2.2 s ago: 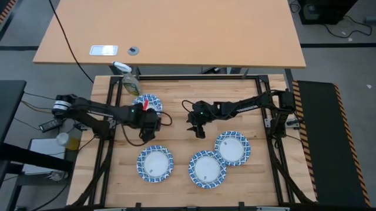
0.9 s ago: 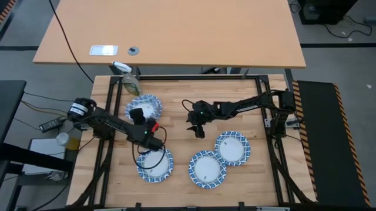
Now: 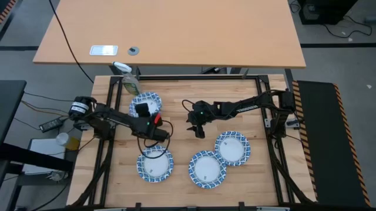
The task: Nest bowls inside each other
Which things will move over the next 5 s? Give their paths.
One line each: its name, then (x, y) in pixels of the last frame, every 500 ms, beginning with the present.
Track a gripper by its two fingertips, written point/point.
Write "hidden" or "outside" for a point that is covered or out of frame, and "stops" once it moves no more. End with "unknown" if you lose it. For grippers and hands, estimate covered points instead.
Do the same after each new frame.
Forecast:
blue patterned paper bowl: (232, 148) (232, 148) (232, 148) (232, 148) (232, 148) (232, 148) (232, 148) (229, 142) (220, 121) stops
robot's left gripper: (147, 113)/(148, 116) (148, 115)/(150, 123) (147, 112)/(150, 118) (146, 114)/(148, 119) (147, 116)/(149, 121) (166, 117)/(168, 123) (172, 115)/(174, 121) (179, 115)/(181, 121) (183, 114)/(184, 120) (189, 114)/(189, 120) (194, 113)/(195, 119)
robot's right gripper: (187, 130)/(187, 122) (187, 130)/(187, 123) (187, 129)/(186, 122) (192, 124)/(192, 115) (193, 122)/(194, 113) (212, 130)/(213, 122) (229, 147)/(230, 139) (223, 139)/(225, 132) (216, 121)/(218, 113) (235, 124)/(239, 118) (237, 128)/(241, 122)

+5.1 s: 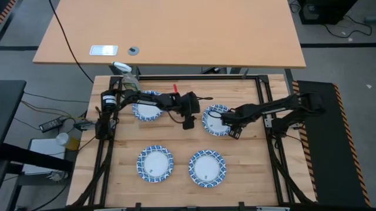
blue patterned paper bowl: (219, 120) (213, 117) (213, 115) (214, 115) (213, 113) (206, 114) (193, 115) (179, 116) (164, 112) (157, 108) (149, 105)
robot's left gripper: (196, 112)/(196, 118) (195, 110)/(196, 115) (198, 110)/(198, 116) (201, 109)/(200, 115) (200, 106)/(200, 112) (194, 107)/(194, 114) (180, 111)/(181, 118) (168, 113)/(170, 120) (152, 110)/(155, 116) (140, 108)/(145, 113) (131, 107)/(137, 111)
robot's right gripper: (236, 128)/(239, 121) (228, 125)/(231, 118) (228, 123)/(232, 116) (228, 120)/(232, 113) (226, 119)/(230, 112) (219, 118)/(223, 111) (205, 118)/(208, 110) (190, 115)/(192, 107) (175, 111)/(176, 103) (166, 105)/(167, 97) (163, 100)/(164, 93)

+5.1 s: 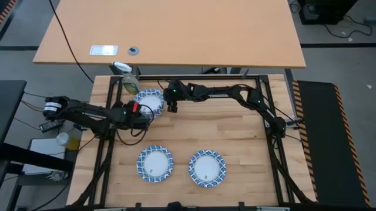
robot's left gripper: (131, 107)/(136, 110) (131, 110)/(136, 114) (138, 110)/(143, 114) (141, 112)/(146, 116) (144, 110)/(149, 114) (157, 118)/(160, 124) (175, 126)/(176, 133) (188, 141)/(187, 148) (188, 154)/(186, 160) (188, 161)/(185, 167) (189, 163)/(187, 169)
robot's right gripper: (164, 100)/(166, 93) (168, 98)/(169, 91) (164, 102)/(165, 95) (165, 109)/(165, 102) (166, 102)/(166, 94) (182, 107)/(183, 100) (199, 126)/(199, 119) (212, 157)/(211, 150) (226, 170)/(225, 163) (232, 178)/(231, 172) (229, 178)/(229, 172)

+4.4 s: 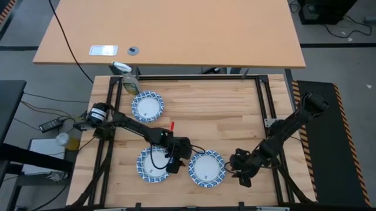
blue patterned paper bowl: (207, 168) (207, 168) (207, 168) (208, 167) (208, 164) (207, 162) (200, 157) (189, 147) (179, 135) (175, 127) (164, 118)
robot's left gripper: (188, 159)/(186, 166) (189, 163)/(187, 169) (188, 166)/(186, 172) (191, 164)/(189, 170) (193, 159)/(191, 166) (192, 156)/(190, 163) (187, 154)/(185, 161) (176, 144)/(175, 151) (167, 135)/(167, 142) (164, 129)/(165, 136) (155, 122)/(156, 129)
robot's right gripper: (233, 177)/(232, 171) (230, 176)/(230, 171) (225, 180)/(224, 174) (223, 177)/(222, 171) (222, 175)/(222, 168) (221, 172)/(221, 165) (214, 168)/(214, 161) (203, 157)/(203, 150) (194, 142)/(193, 135) (189, 133)/(188, 126) (177, 125)/(176, 119)

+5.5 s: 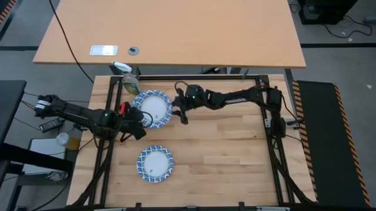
robot's left gripper: (142, 114)/(145, 120) (136, 113)/(141, 117) (134, 115)/(139, 119) (135, 115)/(140, 119) (138, 114)/(142, 119) (141, 114)/(145, 119) (141, 115)/(145, 120) (144, 140)/(145, 146) (134, 157)/(135, 162) (133, 166)/(134, 171) (138, 164)/(139, 170)
robot's right gripper: (168, 115)/(167, 108) (164, 112)/(164, 106) (166, 107)/(166, 101) (169, 105)/(170, 100) (168, 120)/(167, 115) (161, 118)/(160, 112) (165, 119)/(164, 113) (176, 141)/(174, 136) (183, 156)/(180, 150) (181, 163)/(179, 157) (177, 163)/(175, 157)

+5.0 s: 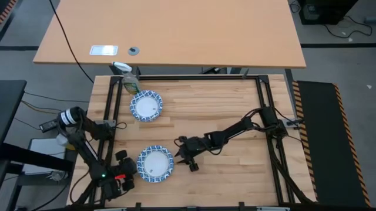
blue patterned paper bowl: (155, 164) (159, 163) (159, 159) (158, 146) (154, 127) (149, 108) (148, 107) (147, 106) stops
robot's left gripper: (138, 164)/(139, 170) (143, 161)/(144, 166) (144, 161)/(146, 167) (142, 148)/(145, 154) (142, 130)/(146, 135) (136, 119)/(142, 122) (132, 117)/(137, 119) (131, 117)/(136, 120) (136, 118)/(141, 122) (147, 111)/(150, 115) (147, 113)/(151, 118)
robot's right gripper: (177, 163)/(175, 157) (178, 164)/(176, 158) (176, 163)/(174, 157) (173, 148)/(172, 142) (168, 127)/(167, 121) (163, 105)/(163, 98) (157, 101)/(159, 97) (164, 97)/(166, 92) (162, 107)/(163, 101) stops

